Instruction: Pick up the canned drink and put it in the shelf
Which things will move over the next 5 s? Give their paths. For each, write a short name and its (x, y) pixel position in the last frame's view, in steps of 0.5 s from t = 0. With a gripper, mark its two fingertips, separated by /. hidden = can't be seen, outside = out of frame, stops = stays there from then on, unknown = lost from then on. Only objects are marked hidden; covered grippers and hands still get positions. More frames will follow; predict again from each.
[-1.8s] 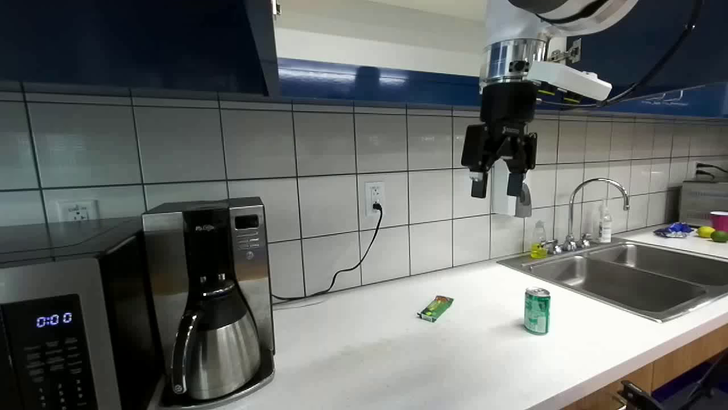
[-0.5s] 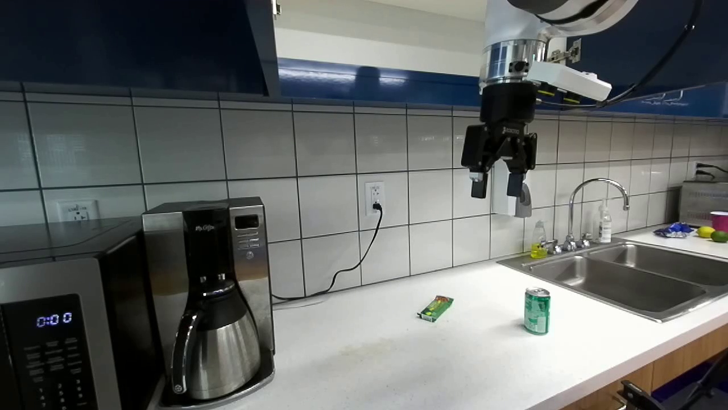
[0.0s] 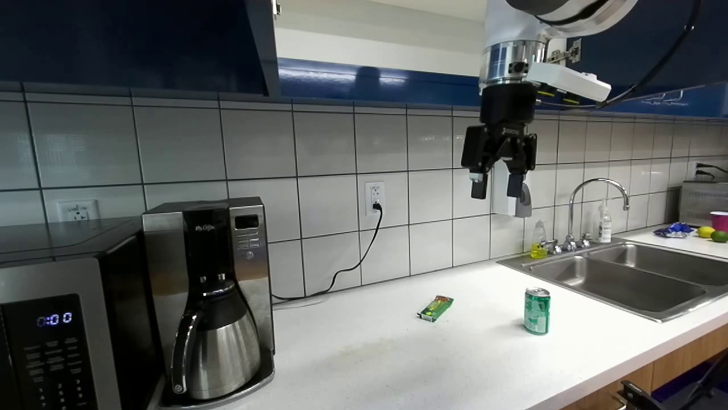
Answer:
gripper: (511, 196)/(480, 198) (519, 204)/(487, 207) (534, 221)/(502, 228) (538, 249)/(507, 258) (548, 262)/(518, 273) (560, 269)/(530, 281) (566, 287)/(535, 299) (574, 294)/(543, 308) (576, 302)/(543, 314) (577, 306)/(544, 317) (577, 294)/(545, 305)

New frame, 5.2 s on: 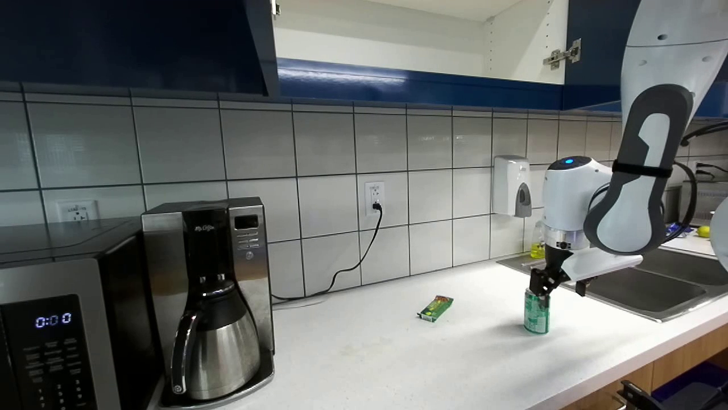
green soda can: (537, 311) (537, 311) (537, 311) (537, 311) (537, 311) (533, 311) (530, 311) (517, 314) (504, 318) (492, 315) (473, 285)
gripper: (578, 294)/(546, 305) (573, 295)/(543, 306) (565, 299)/(535, 310) (556, 298)/(527, 310) (552, 300)/(524, 311) (545, 303)/(526, 311) (540, 303)/(521, 311) (524, 304)/(504, 312) (516, 309)/(495, 316) (504, 306)/(483, 314) (486, 277)/(464, 284)

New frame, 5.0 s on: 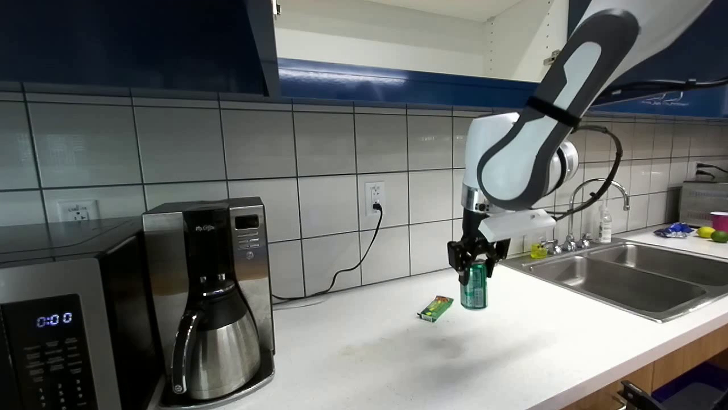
green soda can: (473, 285) (469, 226) (461, 197) (446, 165) (441, 141) (439, 109) (433, 79) (425, 56) (414, 44) (407, 32) (401, 26)
gripper: (486, 277)/(464, 284) (481, 217)/(460, 224) (472, 188)/(451, 194) (458, 158)/(436, 164) (453, 136)/(430, 140) (453, 103)/(429, 107) (447, 73)/(423, 75) (439, 51)/(414, 52) (427, 39)/(403, 39) (420, 26)/(396, 25) (416, 19)/(392, 17)

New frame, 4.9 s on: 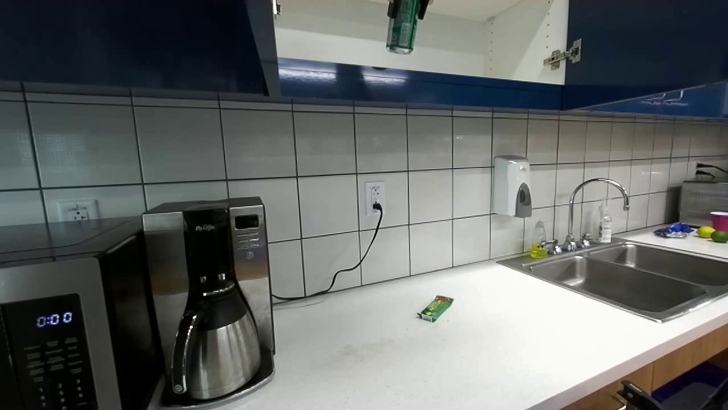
green soda can: (403, 25) (398, 30) (394, 34) (394, 41) (393, 44) stops
gripper: (417, 19)/(393, 17) (413, 25)/(389, 24) (408, 31)/(384, 31) (406, 38)/(383, 37) (407, 41)/(383, 41) (407, 42)/(383, 42) (405, 45)/(382, 44) (408, 50)/(375, 50) (408, 46)/(374, 45) (413, 36)/(379, 35) (420, 23)/(384, 21)

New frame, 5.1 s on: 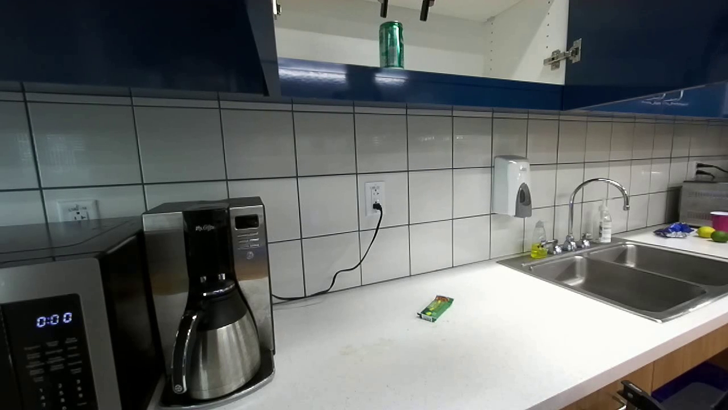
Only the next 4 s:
gripper: (421, 20)/(385, 17) (435, 8)/(397, 4) (456, 17)/(415, 14) (474, 45)/(432, 44) (470, 101)/(432, 103) (471, 132)/(435, 136) stops

